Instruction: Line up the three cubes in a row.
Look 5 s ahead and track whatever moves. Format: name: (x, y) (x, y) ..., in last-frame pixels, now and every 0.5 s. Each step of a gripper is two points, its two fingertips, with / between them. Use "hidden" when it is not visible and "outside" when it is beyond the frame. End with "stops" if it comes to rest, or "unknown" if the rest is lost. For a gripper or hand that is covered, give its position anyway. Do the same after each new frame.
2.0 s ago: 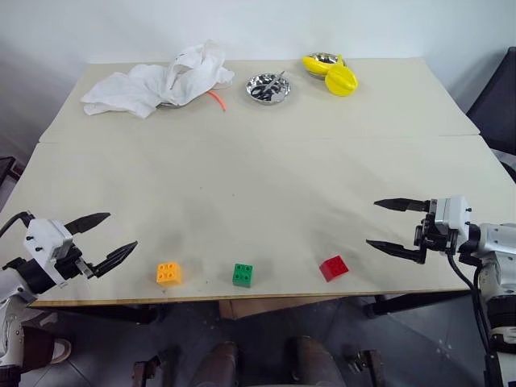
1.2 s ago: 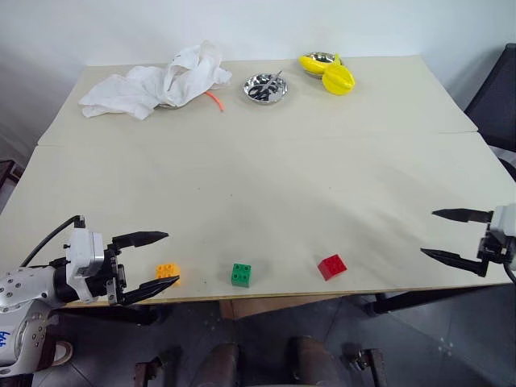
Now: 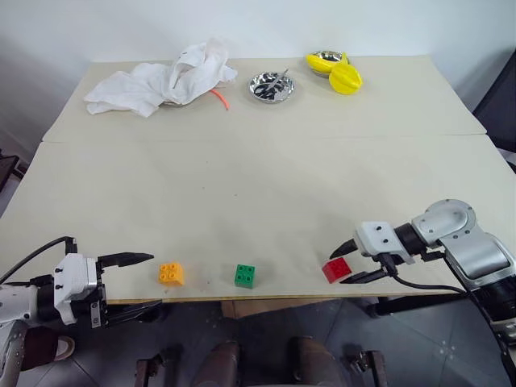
red toy brick: (336, 270) (321, 237) (302, 219) (299, 216) (302, 217) (302, 217) (306, 217) stops
green toy brick: (244, 276) (242, 277) (242, 277) (239, 277) (242, 277) (243, 277) (245, 276) (247, 276) (257, 251) (268, 225) (268, 216)
left gripper: (154, 256)/(163, 301) (155, 240)/(169, 281) (155, 243)/(169, 282) (155, 244)/(169, 283) (135, 237)/(152, 270) (135, 237)/(151, 271) (218, 247)/(220, 293) (251, 259)/(255, 297) (259, 237)/(264, 266) (268, 214)/(274, 236) (268, 206)/(273, 224)
right gripper: (329, 258)/(339, 282) (319, 228)/(322, 248) (302, 210)/(305, 228) (298, 201)/(304, 231) (370, 205)/(370, 243) (410, 217)/(404, 256) (391, 217)/(390, 258) (391, 230)/(393, 275) (394, 230)/(394, 275) stops

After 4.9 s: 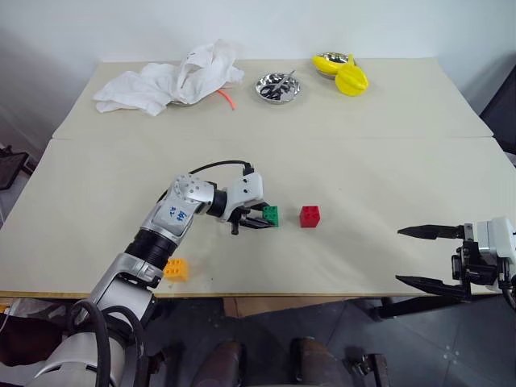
orange toy brick: (176, 269) (174, 270) (173, 271) (171, 272) (171, 272) (174, 271) (173, 271) (171, 270) (201, 236) (225, 214) (220, 216)
left gripper: (269, 206)/(275, 224) (261, 206)/(264, 226) (246, 203)/(247, 234) (189, 214)/(193, 251) (92, 247)/(116, 277) (125, 259)/(140, 295) (148, 261)/(159, 291) (169, 260)/(178, 281) (203, 226)/(211, 246) (226, 204)/(233, 224) (221, 207)/(228, 225)
right gripper: (397, 231)/(395, 277) (396, 233)/(394, 277) (390, 230)/(389, 274) (378, 223)/(377, 266) (355, 214)/(358, 256) (357, 218)/(363, 262) (355, 227)/(363, 274) (352, 237)/(360, 288) (375, 234)/(377, 282) (390, 235)/(386, 281) (389, 239)/(385, 285)

